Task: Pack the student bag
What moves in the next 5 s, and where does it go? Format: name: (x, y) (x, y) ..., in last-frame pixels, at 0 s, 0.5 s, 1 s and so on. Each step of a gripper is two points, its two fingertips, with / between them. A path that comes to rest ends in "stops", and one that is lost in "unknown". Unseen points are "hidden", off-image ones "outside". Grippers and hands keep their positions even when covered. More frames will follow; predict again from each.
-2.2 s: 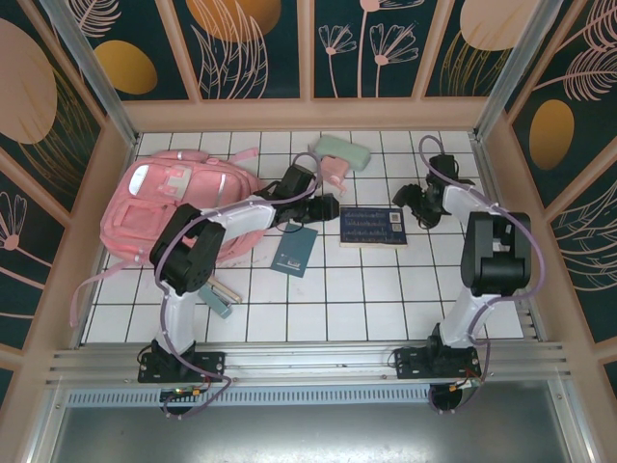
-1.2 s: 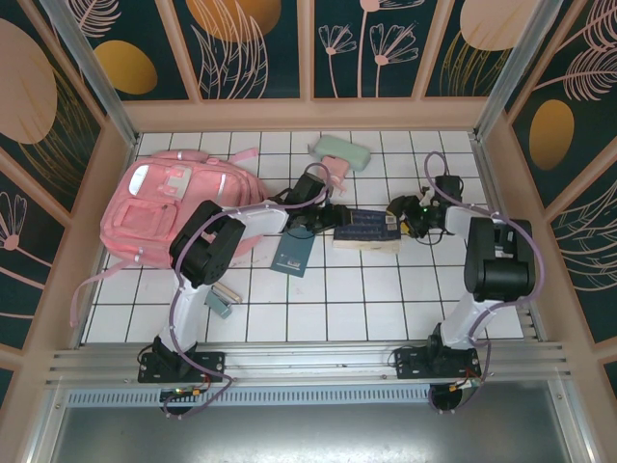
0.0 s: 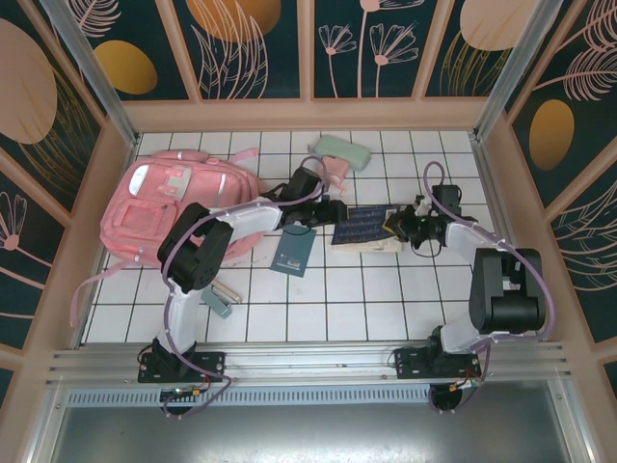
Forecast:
navy blue book: (367, 228) (346, 211) (334, 202) (336, 200) (338, 205) (336, 216) (341, 225) (349, 226) (361, 229) stops
robot's left gripper: (328, 218)/(344, 215) (298, 173)/(319, 177) (313, 195)/(320, 198) (319, 193)/(319, 194) (318, 197)/(319, 197) (321, 209)/(321, 210) (323, 218)/(322, 219) (287, 186)/(297, 191) (229, 201)/(251, 203) (240, 205)/(260, 207) (247, 211)/(260, 213)
robot's right gripper: (384, 225)/(385, 227) (354, 191)/(355, 192) (351, 199)/(352, 200) (359, 196)/(361, 197) (371, 187)/(394, 194) (355, 206)/(371, 211) (353, 220)/(353, 220) (369, 213)/(370, 214) (373, 222)/(375, 223) stops

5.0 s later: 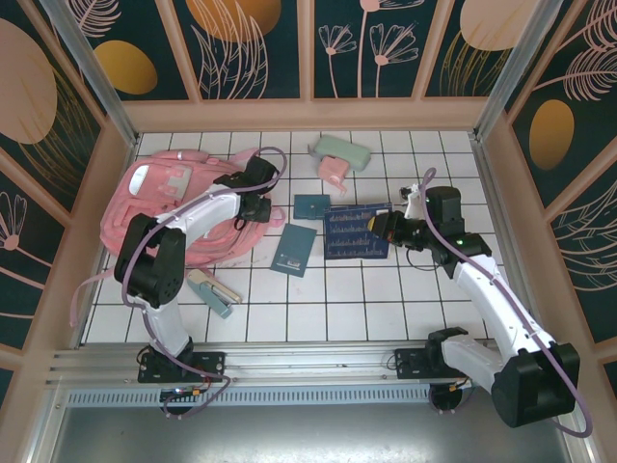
pink backpack: (186, 208) (186, 208) (188, 207) (195, 209) (204, 212) (205, 213) (204, 213) (205, 214) (206, 213) (209, 210) (211, 207)
navy blue book: (358, 231) (357, 231) (342, 231) (290, 208) (252, 205) (212, 193) hidden hidden hidden hidden hidden
robot's left gripper: (246, 211)/(260, 213) (255, 208)/(255, 208) (247, 190)/(247, 190) (225, 163)/(226, 163) (215, 165)/(216, 165) (216, 167)/(217, 167) (220, 168)/(221, 168) (219, 168)/(219, 168) (212, 165)/(213, 165) (200, 160)/(200, 159) (207, 160)/(207, 160)
robot's right gripper: (370, 225)/(372, 226) (369, 225)/(371, 226) (357, 225)/(359, 226) (305, 202)/(307, 203) (263, 197)/(264, 199) (228, 188)/(229, 190) (201, 193)/(205, 198) (203, 186)/(220, 197) (227, 187)/(247, 194) (316, 147)/(338, 154) (361, 134)/(381, 142)

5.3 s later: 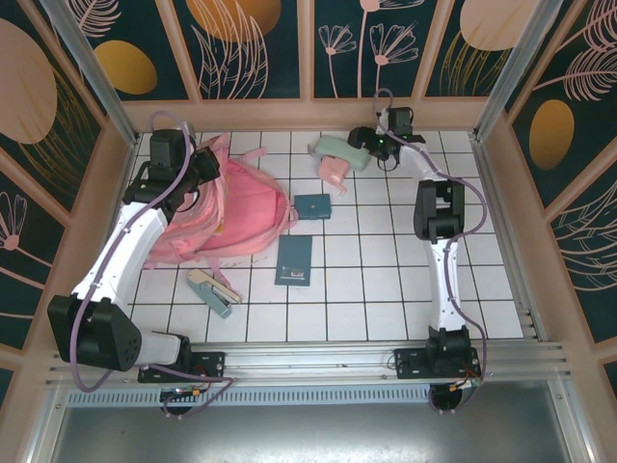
green pencil case: (342, 152) (328, 153) (321, 152) (317, 151) (314, 149) (295, 161) (263, 185) (231, 209) (206, 221) (197, 225) (197, 225)
pink pencil sharpener: (334, 172) (325, 181) (322, 186) stops
robot's right gripper: (350, 140)/(367, 147) (331, 160)/(353, 164) (322, 166)/(344, 167) (321, 168)/(337, 168) (324, 158)/(334, 158) (328, 153)/(337, 154) (305, 184)/(313, 186) (251, 217)/(258, 218) (216, 228)/(225, 230) (198, 223)/(217, 228) (243, 219)/(264, 216)

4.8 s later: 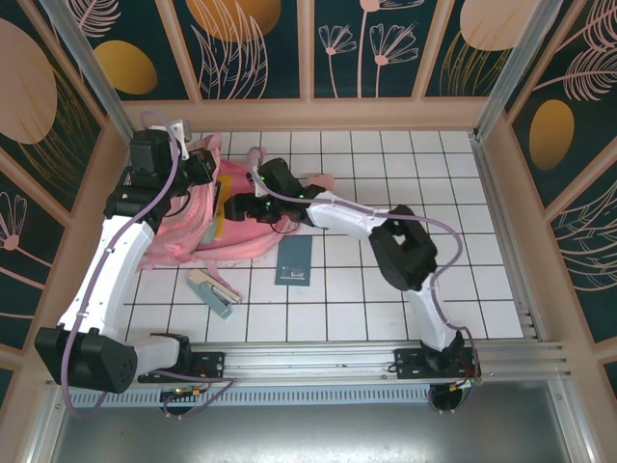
pink backpack: (208, 207) (208, 207) (208, 207) (208, 207) (214, 210) (220, 213) (221, 217) stops
navy blue book: (193, 196) (193, 196) (193, 196) (193, 196) (201, 202) (209, 207) hidden hidden hidden hidden hidden
green pencil case: (198, 225) (197, 225) (196, 225) (196, 226) (208, 229) (221, 233) (230, 235) hidden hidden hidden (244, 230)
blue and cream stapler: (214, 293) (214, 293) (214, 293) (214, 293) (229, 277) (244, 261) (259, 251) (266, 243) (274, 253) (282, 269) (289, 276)
yellow book: (200, 205) (200, 204) (200, 204) (200, 204) (208, 207) (216, 211) (219, 217) hidden hidden hidden hidden
robot's left gripper: (209, 157)/(210, 157) (198, 151)/(199, 151) (199, 149)/(199, 149) (199, 149)/(200, 149) (199, 150)/(200, 149) (205, 151)/(206, 151) (194, 161)/(195, 161) (201, 142)/(202, 142) (204, 138)/(205, 138) (227, 153)/(228, 153) (224, 152)/(224, 152)
robot's right gripper: (226, 214)/(247, 216) (239, 261)/(258, 245) (204, 305)/(223, 280) (210, 312)/(228, 286) (213, 306)/(224, 290) (246, 284)/(258, 270) (266, 269)/(280, 257) (265, 260)/(277, 253) (278, 269)/(291, 261) (288, 288)/(306, 274) (296, 293)/(312, 280)

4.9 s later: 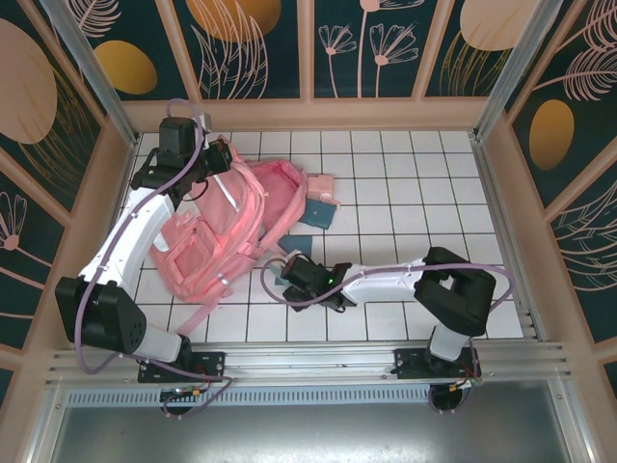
pink backpack: (224, 219) (223, 219) (217, 219) (223, 214) (223, 208) (225, 201) (226, 203) (223, 208) (221, 211) stops
green pencil case: (244, 231) (244, 230) (240, 225) (246, 220) (226, 219) (201, 211) (196, 208) (196, 212) (193, 215) (194, 219) (193, 221)
blue and cream stapler: (288, 280) (291, 267) (325, 213) (305, 184) (264, 209) (219, 234) (214, 230) (222, 222) (218, 204) (218, 207) (232, 221)
teal notebook: (293, 259) (293, 259) (293, 259) (293, 259) (293, 263) (294, 268) (294, 274) stops
small teal wallet: (317, 213) (316, 213) (314, 213) (315, 213) (318, 217) (320, 222) stops
yellow book: hidden hidden hidden hidden (223, 201) (229, 196) (234, 194) (228, 200) (219, 206) stops
robot's left gripper: (225, 152)/(225, 152) (220, 147)/(221, 147) (215, 136)/(216, 136) (231, 134)/(232, 134) (229, 126)/(230, 126) (240, 131)/(240, 131) (207, 150)/(207, 150) (200, 154)/(201, 154) (207, 154)/(207, 154) (213, 151)/(214, 151) (193, 147)/(194, 147)
robot's right gripper: (294, 293)/(313, 277) (296, 286)/(310, 274) (324, 236)/(340, 231) (298, 180)/(315, 177) (267, 238)/(281, 230) (224, 252)/(237, 245) (204, 243)/(218, 238) (240, 218)/(254, 214) (221, 216)/(236, 213) (211, 211)/(232, 205) (234, 206)/(259, 194)

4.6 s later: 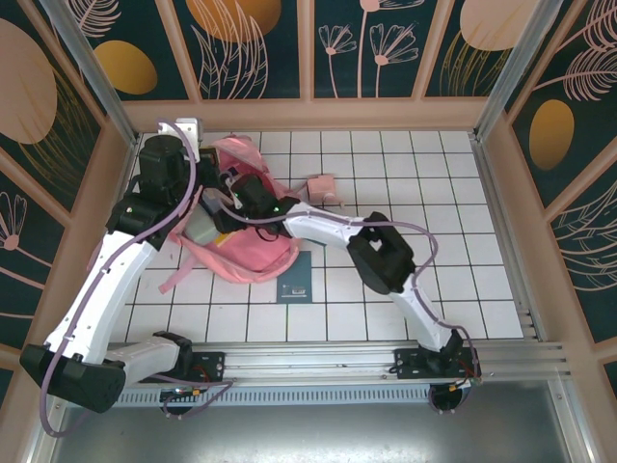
pink backpack: (220, 210) (217, 212) (212, 218) (207, 224) (207, 225) (207, 224) (208, 222) (210, 220) (211, 219) (212, 217) (215, 214)
navy blue book: (215, 194) (216, 198) (218, 201) (215, 206) (215, 206) (215, 205) (216, 203) (214, 201) (213, 201) (211, 201) (208, 202)
blue and cream stapler: (219, 209) (237, 226) (235, 228) (230, 231) (229, 231) (229, 231) (231, 231) (234, 231) (235, 231) (237, 227) (239, 222)
pink pencil sharpener: (322, 188) (322, 188) hidden (322, 188) (322, 188) (323, 184) (302, 182) (266, 193) (243, 202) hidden hidden
robot's left gripper: (209, 150)/(209, 150) (195, 147)/(195, 146) (190, 159)/(190, 159) (188, 171)/(188, 171) (189, 170)/(189, 170) (192, 168)/(193, 168) (195, 160)/(195, 160) (204, 159)/(204, 159) (206, 161)/(207, 160) (208, 159)/(208, 159) (212, 156)/(213, 156)
robot's right gripper: (219, 219)/(240, 210) (241, 203)/(261, 194) (300, 187)/(327, 184) (305, 184)/(335, 182) (307, 190)/(335, 188) (314, 191)/(338, 189) (305, 174)/(332, 170) (251, 206)/(276, 197) (233, 221)/(256, 214) (223, 187)/(246, 188) (220, 187)/(242, 191)

